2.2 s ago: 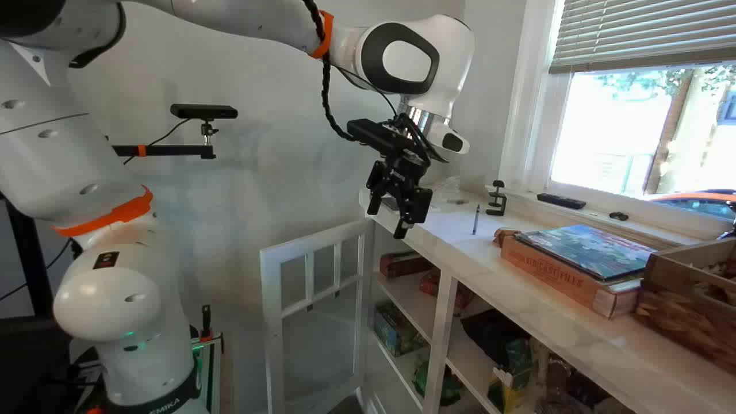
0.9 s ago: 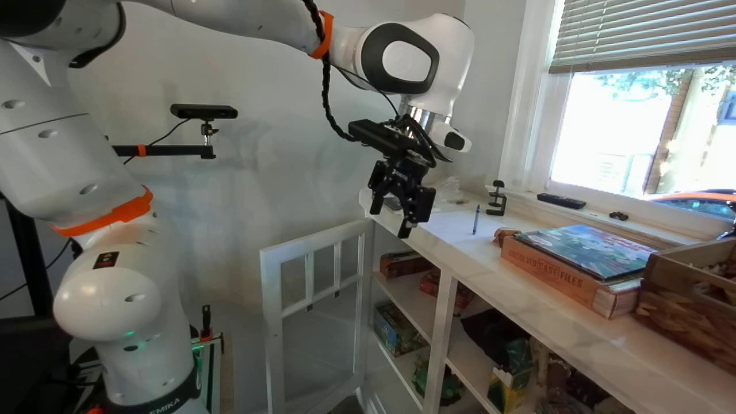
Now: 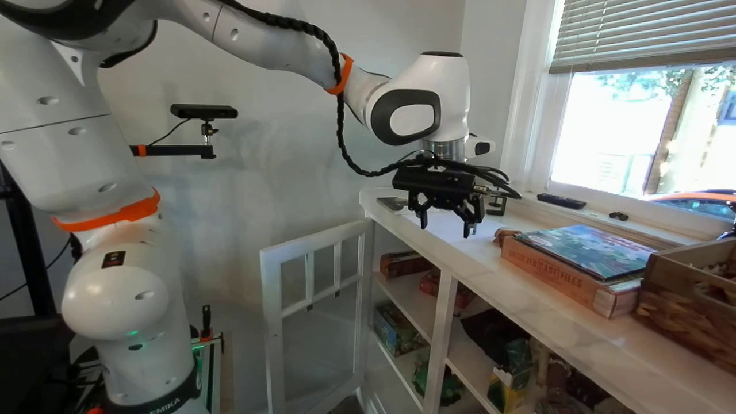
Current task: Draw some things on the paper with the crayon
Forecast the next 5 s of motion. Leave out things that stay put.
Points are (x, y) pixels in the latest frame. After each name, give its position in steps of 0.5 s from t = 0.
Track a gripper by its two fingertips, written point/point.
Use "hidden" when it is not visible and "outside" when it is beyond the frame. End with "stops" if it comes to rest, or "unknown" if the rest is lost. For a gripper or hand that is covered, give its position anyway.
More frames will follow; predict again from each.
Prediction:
gripper: (465, 237)/(426, 229) (460, 233)/(422, 226) (469, 222)/(431, 219) (474, 229)/(438, 226) (485, 231)/(451, 229) (485, 223)/(453, 223) (486, 229)/(455, 227) (487, 230)/(456, 229) (477, 231)/(458, 230) (469, 231)/(466, 231) (471, 231)/(467, 231)

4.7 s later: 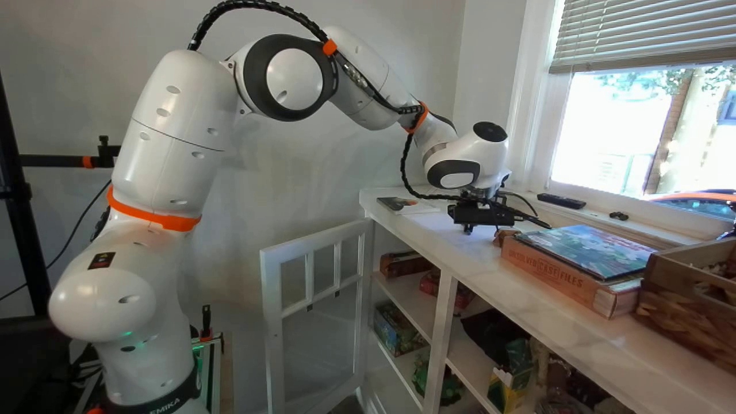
gripper: (469, 231)/(466, 231) (471, 231)/(467, 231) (475, 232)/(462, 232) (484, 232)/(455, 234) (480, 233)/(460, 235) (470, 234)/(467, 235) (476, 229)/(473, 230) (482, 212)/(479, 213) (482, 213)/(480, 215) (484, 215)/(482, 217) (480, 219)/(479, 221)

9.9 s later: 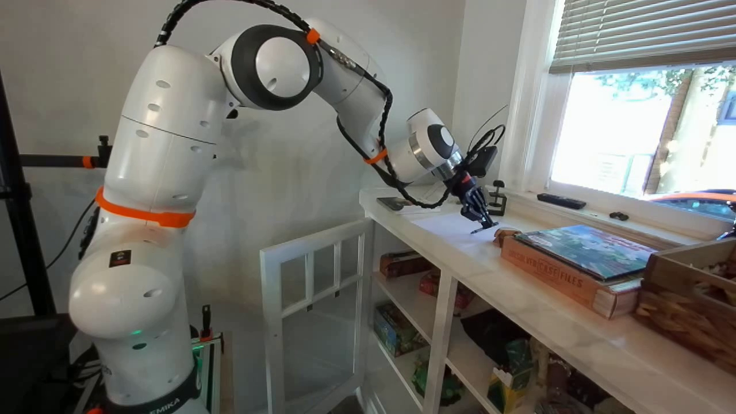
dark crayon: (484, 229) (477, 228) (480, 231) (482, 233) (480, 231) (478, 232) (480, 236) (479, 232) (482, 232) (484, 243) (478, 245)
gripper: (490, 225)/(489, 227) (482, 225)/(482, 227) (482, 227)/(481, 229) (489, 230)/(488, 232) (484, 228)/(484, 229) (483, 228)/(483, 230) (491, 234)/(490, 236) (484, 226)/(483, 228) (489, 226)/(489, 227) (499, 217)/(499, 219) (499, 213)/(498, 218)

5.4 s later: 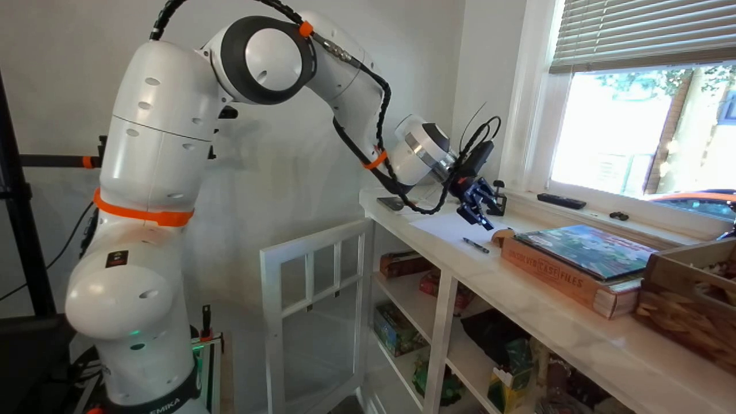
dark crayon: (476, 245) (476, 245) (476, 245) (476, 245) (477, 245) (477, 244) (480, 232) (483, 221) (485, 212) (480, 221) (480, 227)
gripper: (499, 214)/(492, 228) (498, 221)/(479, 239) (496, 228)/(474, 243) (494, 237)/(471, 249) (496, 242)/(475, 253) (488, 250)/(481, 253) (485, 249)/(483, 251) (495, 215)/(494, 217) (500, 208)/(500, 210) (493, 217)/(493, 219) (490, 223)/(491, 225)

